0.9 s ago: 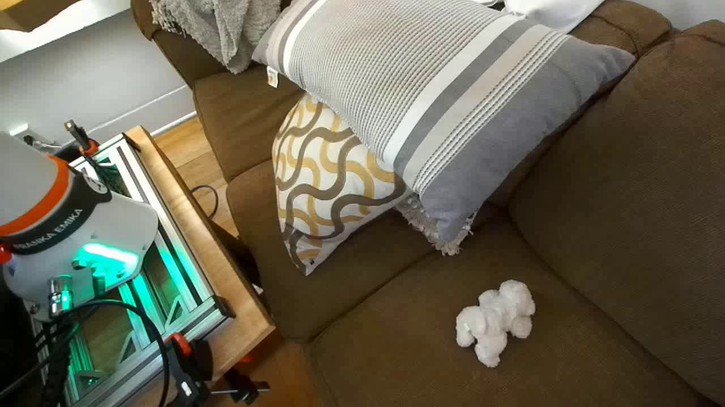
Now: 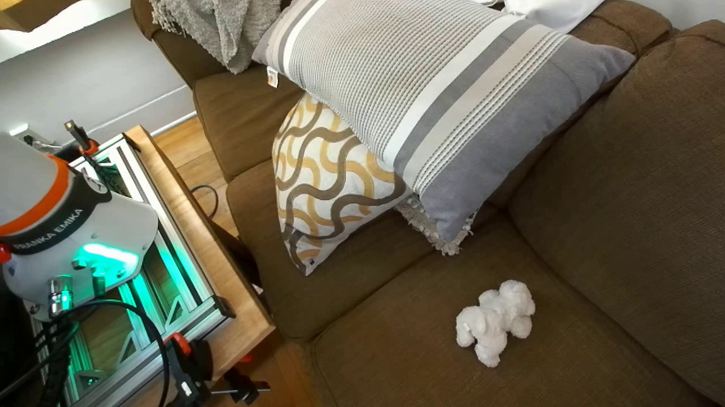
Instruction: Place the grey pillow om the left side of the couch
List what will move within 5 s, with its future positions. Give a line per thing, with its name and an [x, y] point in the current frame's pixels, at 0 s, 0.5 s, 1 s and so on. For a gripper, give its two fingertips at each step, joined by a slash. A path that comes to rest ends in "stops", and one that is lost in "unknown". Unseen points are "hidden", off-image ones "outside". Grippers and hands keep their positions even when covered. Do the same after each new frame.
grey striped pillow: [436, 84] [436, 84] [436, 84] [436, 84] [436, 84] [437, 83] [438, 82] [438, 80] [432, 56] [425, 11] hidden
black robot gripper: outside [290, 9]/[328, 0] [312, 14]/[352, 0] [337, 24]/[377, 1] [356, 35]/[396, 3] [370, 39]/[404, 7] [379, 34]/[399, 14] [387, 29]/[394, 21] outside outside outside

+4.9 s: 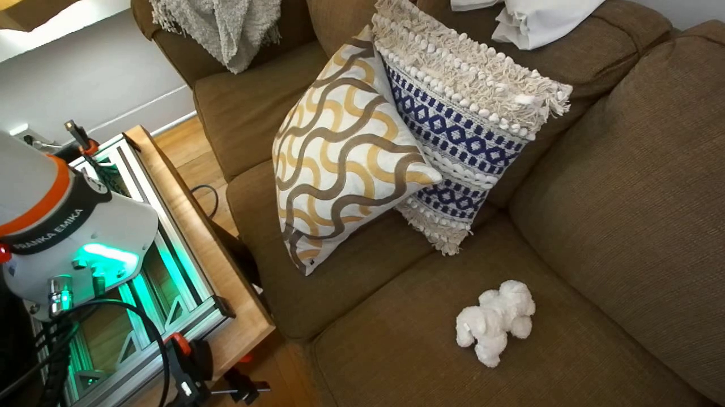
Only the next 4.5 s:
grey striped pillow: hidden hidden hidden hidden hidden hidden hidden [220, 15] [244, 31] [267, 48]

